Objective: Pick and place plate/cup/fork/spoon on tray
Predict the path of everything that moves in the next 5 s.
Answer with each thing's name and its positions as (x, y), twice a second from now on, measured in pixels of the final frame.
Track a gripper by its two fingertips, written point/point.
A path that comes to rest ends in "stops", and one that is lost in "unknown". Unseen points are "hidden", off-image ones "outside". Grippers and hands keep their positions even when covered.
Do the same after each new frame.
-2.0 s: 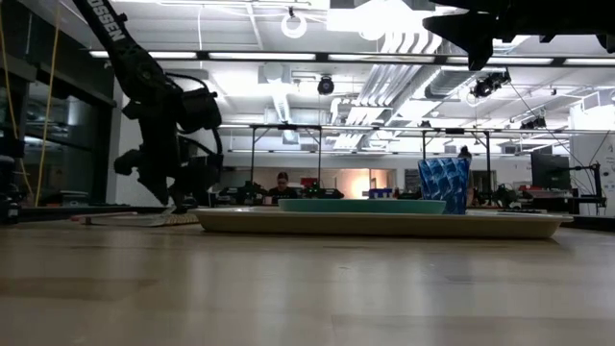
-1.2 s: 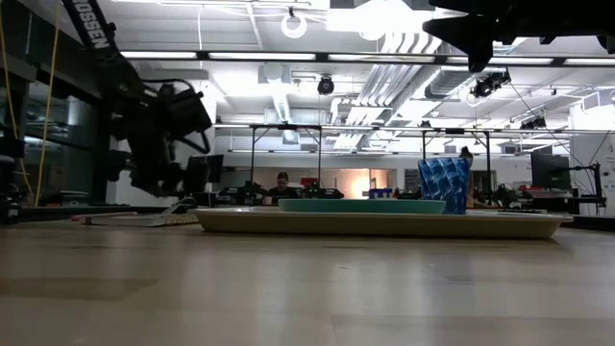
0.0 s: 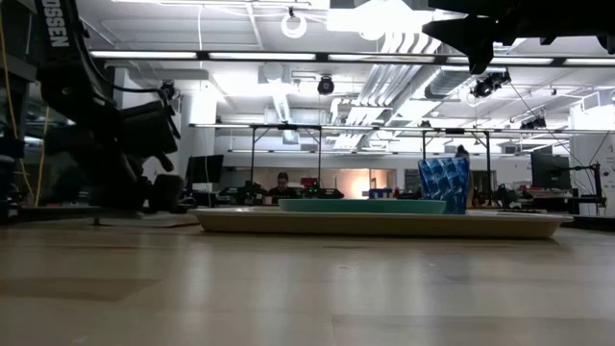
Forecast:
fork with red handle: (125, 213) (146, 214) (146, 214) (146, 214) (141, 215) (138, 215) (135, 215) (140, 197) (174, 153) (223, 99) (268, 58)
beige tray: (381, 223) (394, 224) stops
thin spiral notebook: (148, 220) (163, 222) stops
robot's left gripper: (138, 208)/(138, 208) (155, 203)/(155, 203) (188, 187)/(189, 187) (159, 192)/(170, 193) (143, 205)/(157, 207) (140, 206)/(153, 208) (143, 214)/(150, 216) (156, 192)/(156, 192) (193, 130)/(193, 130) (241, 77)/(241, 77) (284, 24)/(284, 24)
robot's right gripper: (427, 2)/(421, 25) (427, 2)/(421, 25) (427, 2)/(421, 25) (427, 2)/(421, 26) (427, 2)/(421, 26) (427, 2)/(421, 26) (427, 2)/(421, 26) (427, 2)/(421, 26) outside/(422, 23) outside/(420, 22) outside/(371, 21)

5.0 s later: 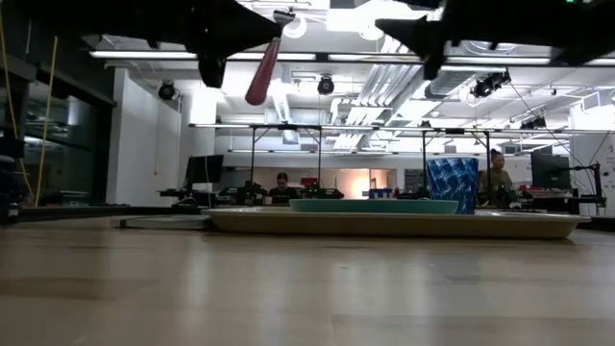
fork with red handle: (268, 58) (261, 76) (272, 68) (278, 73) (298, 71) (294, 53) (273, 37) (275, 39) (268, 65) (262, 91) (256, 117)
robot's left gripper: (284, 24)/(284, 24) (277, 39)/(277, 39) (276, 29)/(276, 29) (275, 33)/(275, 33) (262, 39)/(262, 34) (262, 29)/(254, 3) (291, 46)/(285, 22) (288, 42)/(287, 40) (267, 75)/(267, 75) (236, 94)/(236, 94) (239, 122)/(239, 122)
robot's right gripper: outside/(371, 21) (295, 7)/(301, 34) (268, 13)/(278, 38) (272, 23)/(276, 30) (292, 20)/(292, 20) outside outside outside outside/(292, 2) (302, 28)/(322, 49) (288, 27)/(305, 54)

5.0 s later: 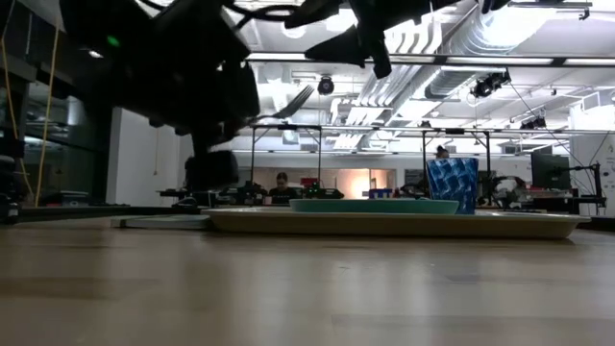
fork with red handle: (256, 117) (261, 126) (272, 135) (273, 135) (274, 135) (290, 132) (319, 122) (332, 112) hidden hidden hidden
robot's left gripper: (239, 122)/(239, 122) (239, 124)/(239, 124) (252, 136)/(252, 136) (255, 138)/(255, 138) (256, 138)/(256, 138) (260, 136)/(261, 145) (258, 119)/(258, 132) outside outside outside outside
robot's right gripper: (288, 27)/(305, 54) (307, 54)/(313, 58) (335, 128)/(324, 105) (319, 121)/(314, 109) (317, 120)/(316, 118) (322, 123)/(322, 123) (365, 97)/(365, 97) outside outside outside outside

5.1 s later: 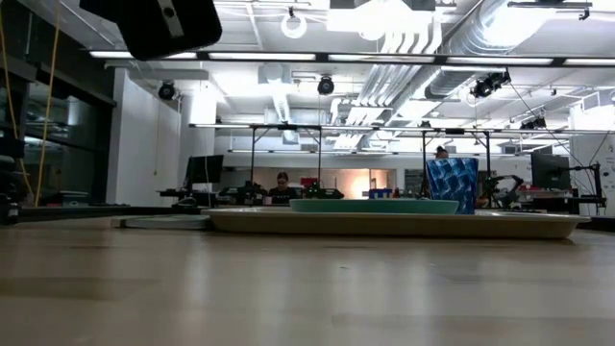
fork with red handle: hidden hidden hidden (233, 53) (235, 49) (252, 58) (265, 67) (271, 67) (306, 67) (289, 52) (271, 41)
robot's left gripper: outside outside outside outside (233, 56)/(234, 56) (252, 89)/(254, 90) (263, 91)/(265, 91) (270, 97)/(272, 97) (255, 71)/(264, 73) (259, 52)/(256, 25) (258, 65)/(254, 34)
robot's right gripper: outside outside outside outside (316, 14)/(326, 28) (291, 5)/(304, 22) (284, 19)/(299, 33) (288, 31)/(291, 34) (317, 34)/(317, 34) (294, 14)/(294, 14) (287, 9)/(287, 9)

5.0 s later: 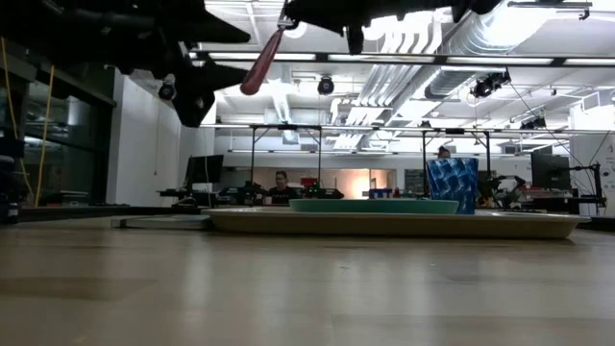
fork with red handle: (271, 41) (270, 50) (268, 62) (263, 77) (262, 100) (268, 136) (274, 172) (272, 193) (264, 205) (258, 212) (256, 212)
thin spiral notebook: (165, 222) (165, 222) (165, 222) (165, 222) (167, 222) (172, 222) (176, 222) stops
robot's left gripper: (258, 65)/(254, 34) (275, 78)/(272, 50) (274, 63)/(274, 61) (276, 75)/(276, 75) (247, 114)/(247, 114) (266, 186)/(266, 186) (275, 198)/(275, 198) (265, 209)/(266, 209) (261, 213)/(265, 209) (263, 205)/(268, 201) (250, 196)/(250, 196)
robot's right gripper: (287, 9)/(287, 9) (281, 20)/(281, 20) (281, 21)/(281, 21) (280, 18)/(285, 33) (311, 2)/(317, 27) (315, 7)/(321, 31) (315, 7)/(321, 32) (315, 8)/(321, 33) (315, 8)/(321, 33) (316, 12)/(323, 38) (318, 22)/(326, 45)

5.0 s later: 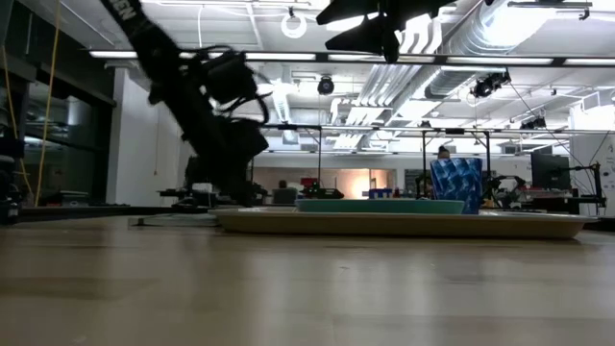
robot's left gripper: (250, 196)/(250, 196) (249, 189)/(249, 189) (251, 211)/(251, 211) (252, 213)/(252, 213) (253, 214)/(253, 214) (262, 212)/(262, 212) (256, 208)/(256, 208) (262, 36)/(262, 36) outside stops
robot's right gripper: (318, 22)/(326, 45) (318, 21)/(326, 45) (318, 22)/(326, 45) (318, 22)/(326, 45) (318, 21)/(326, 45) (318, 21)/(326, 45) (318, 21)/(326, 45) (387, 27)/(389, 55) outside outside outside

